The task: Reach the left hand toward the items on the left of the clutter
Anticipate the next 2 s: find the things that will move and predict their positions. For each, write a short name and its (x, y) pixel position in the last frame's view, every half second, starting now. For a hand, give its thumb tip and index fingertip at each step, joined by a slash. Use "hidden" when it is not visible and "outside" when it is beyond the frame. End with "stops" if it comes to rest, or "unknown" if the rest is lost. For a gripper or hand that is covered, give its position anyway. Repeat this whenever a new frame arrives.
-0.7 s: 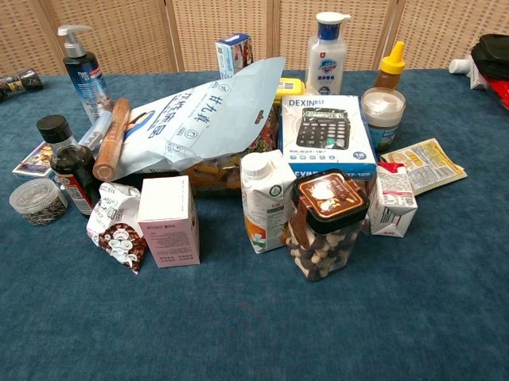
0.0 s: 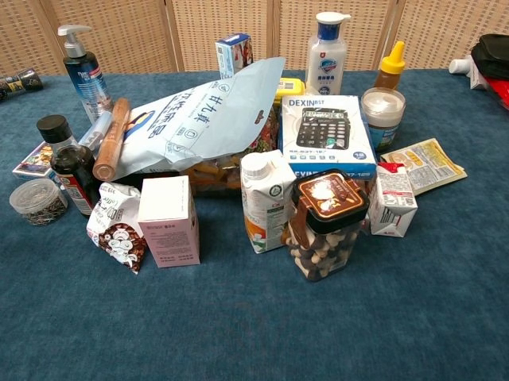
dark sauce bottle: (76, 167) (76, 167) (62, 177) (46, 158) (28, 87)
wooden rolling pin: (112, 139) (112, 139) (118, 142) (113, 140) (89, 146)
small light blue packet: (91, 142) (91, 142) (95, 152) (83, 170) (79, 181)
left robot hand: outside (72, 198)/(68, 110) (93, 193)/(94, 143) (80, 165)/(64, 137) (42, 74)/(16, 40)

